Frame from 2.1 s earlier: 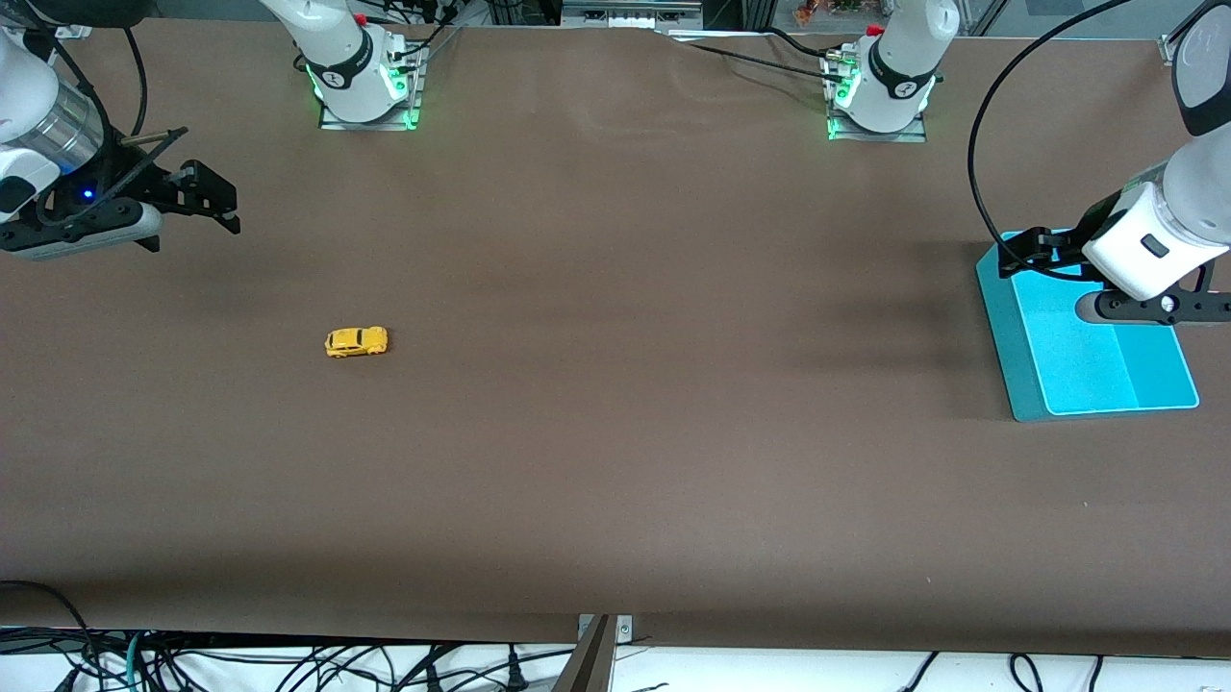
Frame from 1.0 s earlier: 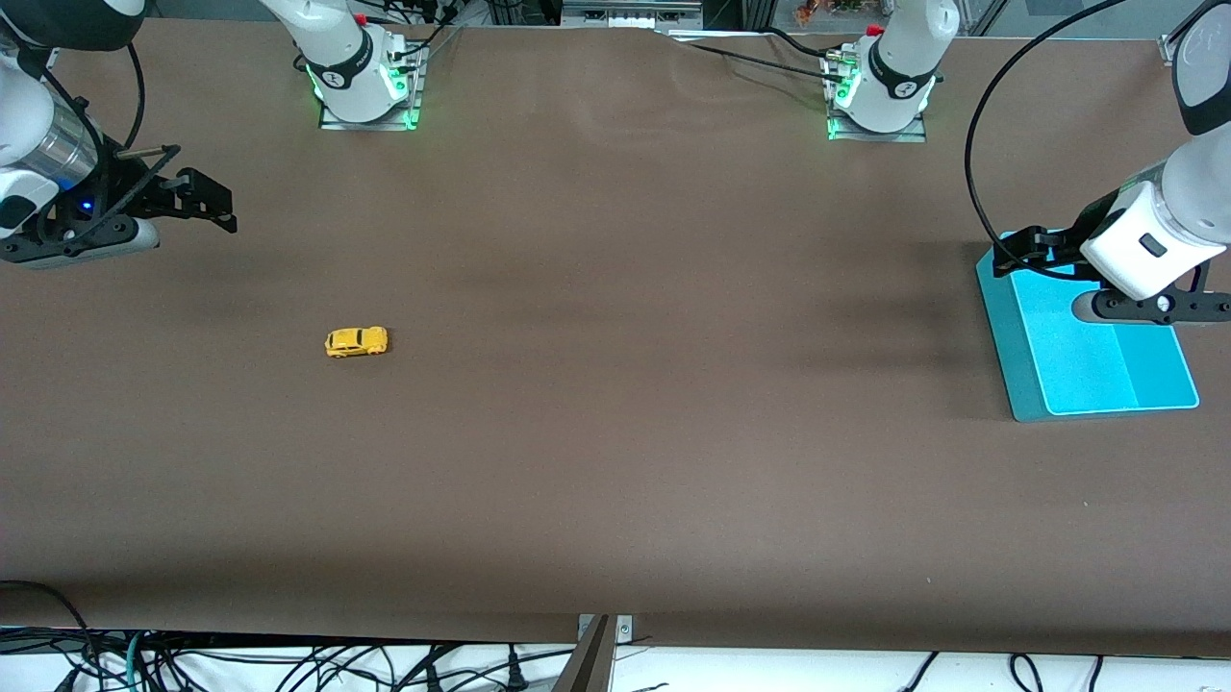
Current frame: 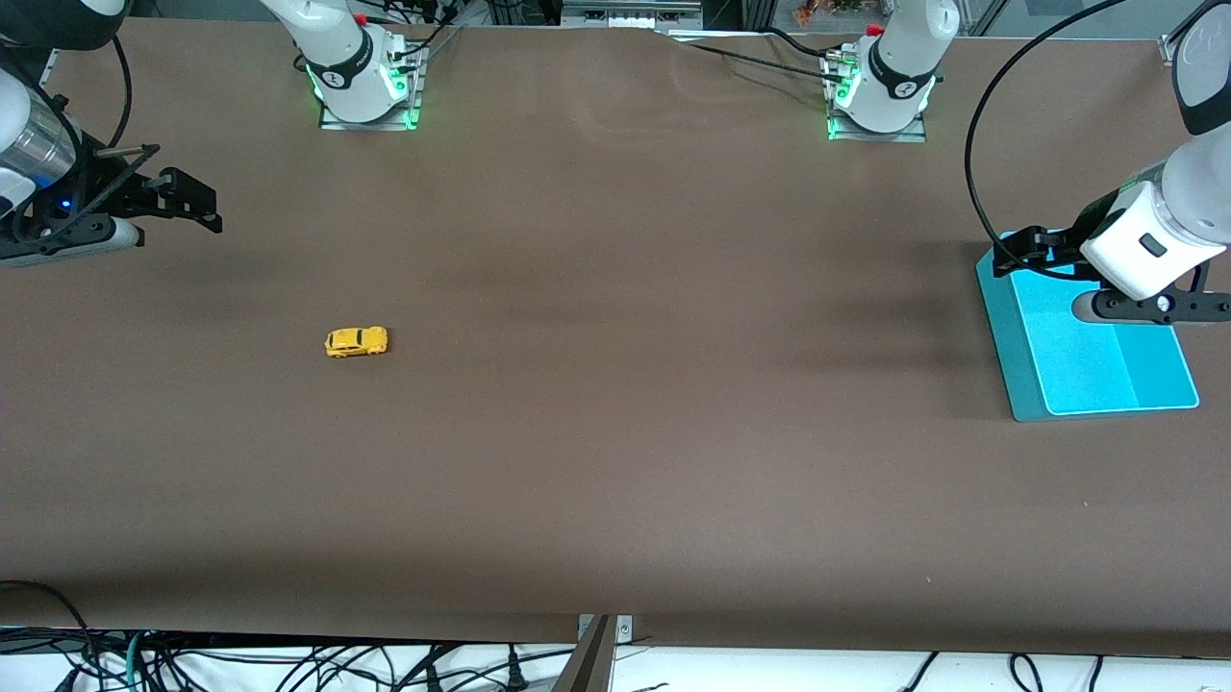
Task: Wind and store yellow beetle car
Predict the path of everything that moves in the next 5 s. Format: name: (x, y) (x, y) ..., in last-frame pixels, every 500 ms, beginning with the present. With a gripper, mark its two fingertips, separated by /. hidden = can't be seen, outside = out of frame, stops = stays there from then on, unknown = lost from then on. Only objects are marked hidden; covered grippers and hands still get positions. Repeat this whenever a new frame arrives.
yellow beetle toy car: (356, 342) (356, 342) (356, 342) (356, 342) (356, 342) (356, 342) (356, 342) (367, 343) (379, 342) (347, 346) (290, 348)
robot's left gripper: (999, 268)/(1073, 270) (999, 268)/(1073, 270) (999, 268)/(1073, 270) (999, 268)/(1073, 270) (999, 268)/(1072, 270) (997, 265)/(1071, 273) (998, 253)/(1065, 289) (1011, 244)/(1053, 304) (1014, 247)/(1036, 315) (1009, 250)/(1023, 319) (989, 259)/(998, 326)
robot's right gripper: (146, 240)/(217, 227) (145, 238)/(216, 226) (160, 258)/(229, 246) (228, 304)/(286, 290) (276, 335)/(317, 297) (316, 361)/(336, 315) (339, 360)/(354, 317) (357, 350)/(363, 330) (377, 350)/(381, 330) (343, 355)/(347, 335) (274, 355)/(280, 335)

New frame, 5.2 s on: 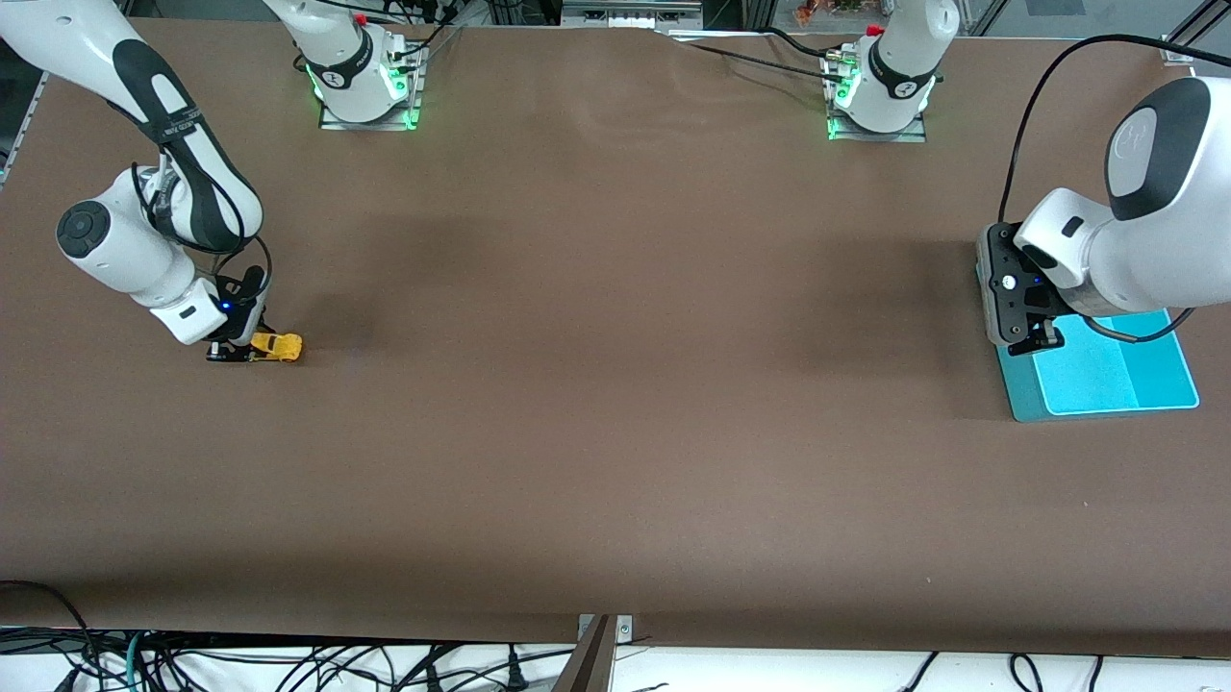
yellow beetle toy car: (271, 348) (374, 350) (477, 353) (663, 359) (903, 369) (972, 373) stops
robot's left gripper: (986, 263)/(994, 330) (986, 273)/(996, 337) (976, 268)/(988, 330) (957, 284)/(971, 342) (941, 274)/(952, 327) (938, 290)/(951, 340) (953, 315)/(968, 362) (965, 331)/(981, 378) (968, 341)/(983, 387) (965, 346)/(980, 389) (967, 362)/(975, 384)
robot's right gripper: (262, 354)/(268, 334) (270, 363)/(279, 329) (251, 383)/(262, 332) (190, 374)/(212, 315) (174, 297)/(235, 248) (162, 243)/(237, 220) (165, 229)/(238, 215) stops

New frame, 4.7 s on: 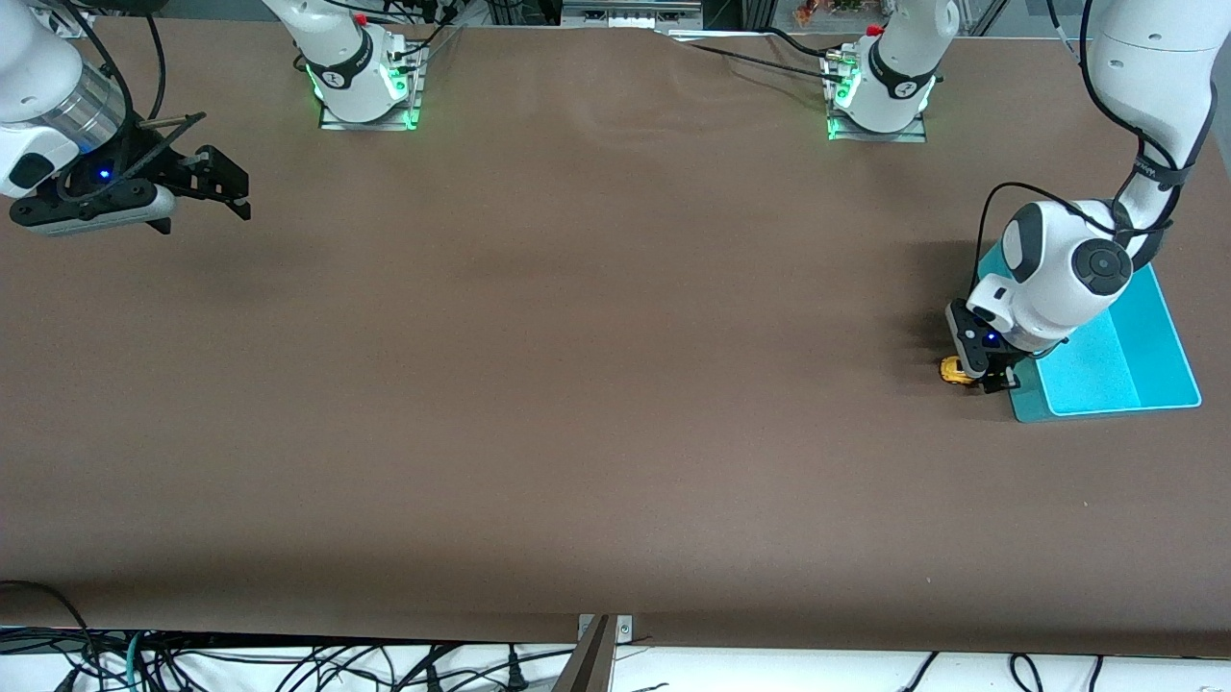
yellow beetle toy car: (973, 373) (961, 375) (1007, 355) (1057, 333) (1107, 312) (1091, 323) (1067, 337) stops
robot's left gripper: (966, 354)/(977, 386) (956, 361)/(963, 384) (981, 334)/(987, 360) (1072, 306)/(1079, 333) (1112, 297)/(1119, 323) (1075, 316)/(1081, 340) (1060, 327)/(1066, 351) (1059, 325)/(1069, 361) (1085, 306)/(1103, 355) (1059, 289)/(1091, 337) (1037, 272)/(1073, 325)

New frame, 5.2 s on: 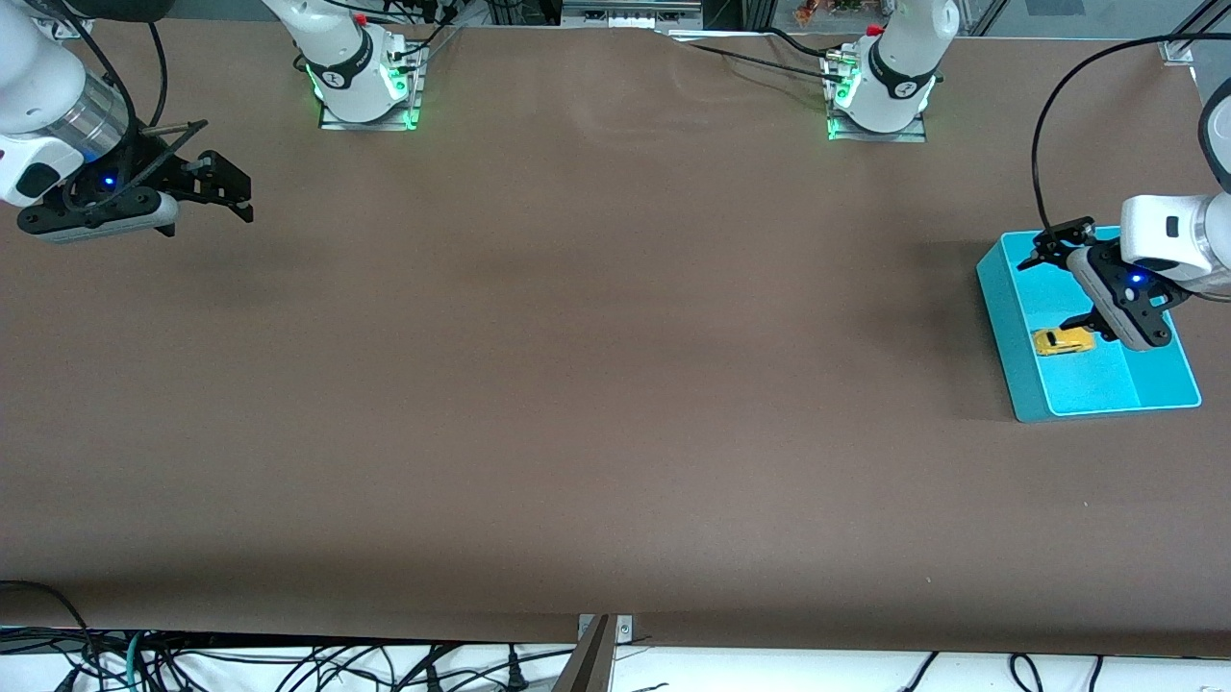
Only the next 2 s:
robot's left gripper: (1025, 268)/(1064, 322) (991, 267)/(1047, 311) (980, 260)/(1046, 278) (1013, 248)/(1086, 251) (1027, 239)/(1100, 246)

